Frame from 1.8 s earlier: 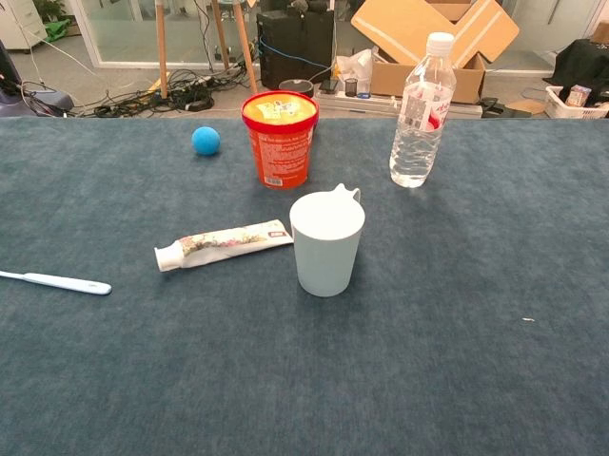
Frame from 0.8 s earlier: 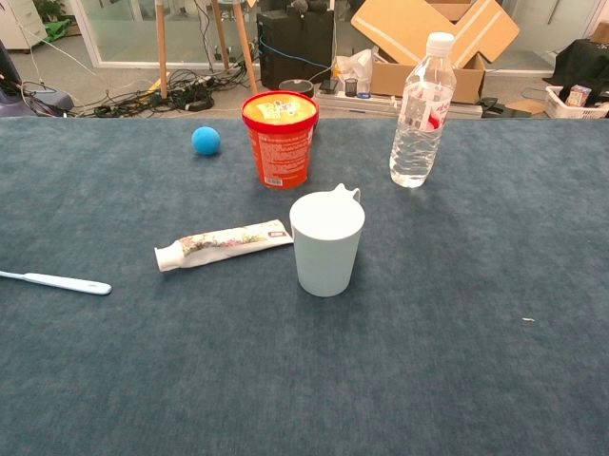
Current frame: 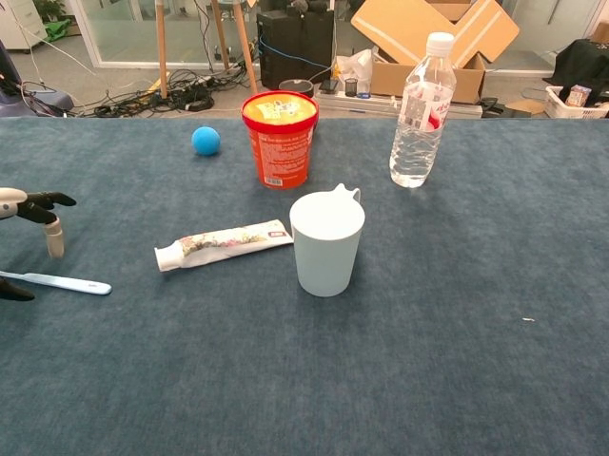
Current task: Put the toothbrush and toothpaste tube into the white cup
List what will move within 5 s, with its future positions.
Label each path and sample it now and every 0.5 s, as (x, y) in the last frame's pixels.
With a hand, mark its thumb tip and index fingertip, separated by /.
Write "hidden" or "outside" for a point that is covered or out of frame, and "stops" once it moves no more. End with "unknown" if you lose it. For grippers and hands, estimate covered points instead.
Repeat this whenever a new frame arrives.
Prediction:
light blue toothbrush: (40, 279) (40, 279) (40, 279) (39, 279) (42, 282) (43, 282) (40, 277) (31, 241) (67, 157) (161, 85) (264, 55)
five-fingered robot hand: (32, 297)/(57, 256) (44, 297)/(61, 266) (55, 297)/(64, 273) (61, 295)/(65, 276) (63, 289)/(64, 277) (63, 286)/(62, 276) (60, 280)/(58, 270) (45, 243)/(43, 233) (80, 151)/(82, 138) (178, 54)/(184, 47) (283, 6)/(287, 9)

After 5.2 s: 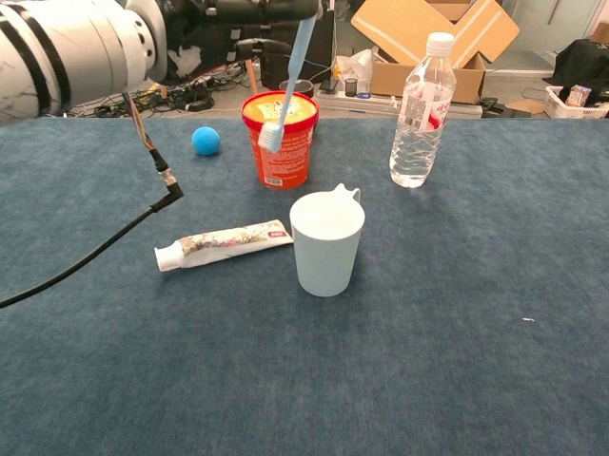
light blue toothbrush: (299, 53) (327, 79) (344, 93) (356, 108) (355, 159) (349, 213) stops
five-fingered robot hand: (316, 7)/(319, 11) (339, 45)/(334, 42) (354, 67)/(347, 63) (365, 87)/(358, 81) (368, 109)/(366, 103) (348, 115)/(358, 102) (274, 144)/(291, 114) (166, 220)/(186, 168) (195, 243)/(204, 197) (206, 254)/(208, 214) (201, 266)/(199, 230)

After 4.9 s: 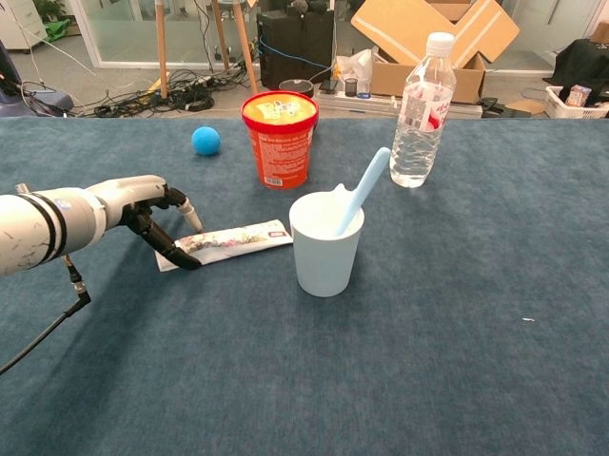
floral toothpaste tube: (224, 245) (224, 245) (221, 246) (218, 247) (211, 240) (198, 226) (169, 206) (146, 182) (141, 96) (194, 52) (272, 68)
five-fingered robot hand: (200, 266)/(200, 229) (206, 268)/(197, 237) (198, 268)/(186, 240) (194, 268)/(180, 241) (189, 255)/(174, 231) (178, 232)/(164, 207) (169, 199)/(153, 175) (157, 172)/(136, 143) (153, 78)/(133, 50) (206, 13)/(187, 0) (292, 42)/(272, 14)

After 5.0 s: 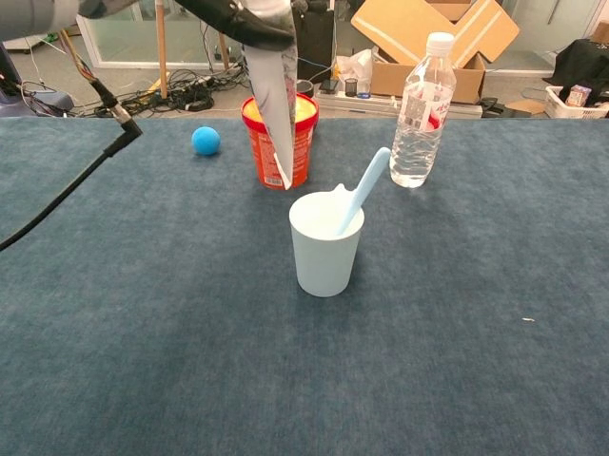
light blue toothbrush: (349, 213) (349, 213) (349, 213) (349, 213) (349, 213) (349, 212) (346, 212) (337, 215) (344, 215) (340, 215) (334, 215)
floral toothpaste tube: (272, 68) (301, 93) (322, 125) (321, 150) (323, 177) (324, 199) (325, 211) (325, 222) (324, 217) (317, 218) (311, 218)
white cup: (326, 242) (326, 242) (326, 242) (326, 242) (326, 242) (326, 242) (326, 245) (324, 255) stops
five-fingered robot hand: (292, 42)/(272, 14) (322, 69)/(304, 42) (344, 101)/(326, 74) (342, 127)/(326, 98) (344, 155)/(328, 123) (344, 180)/(328, 149) (346, 196)/(331, 164) (343, 208)/(332, 176) (328, 192)/(333, 170) (312, 181)/(331, 169) (295, 193)/(316, 160)

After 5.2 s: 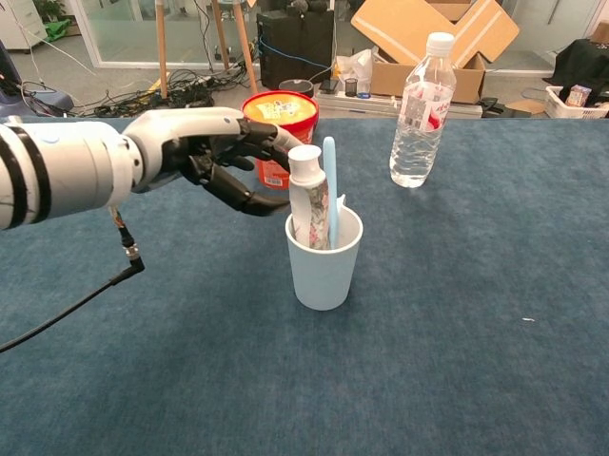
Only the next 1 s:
five-fingered robot hand: (287, 203)/(306, 154) (166, 190)/(198, 137) outside

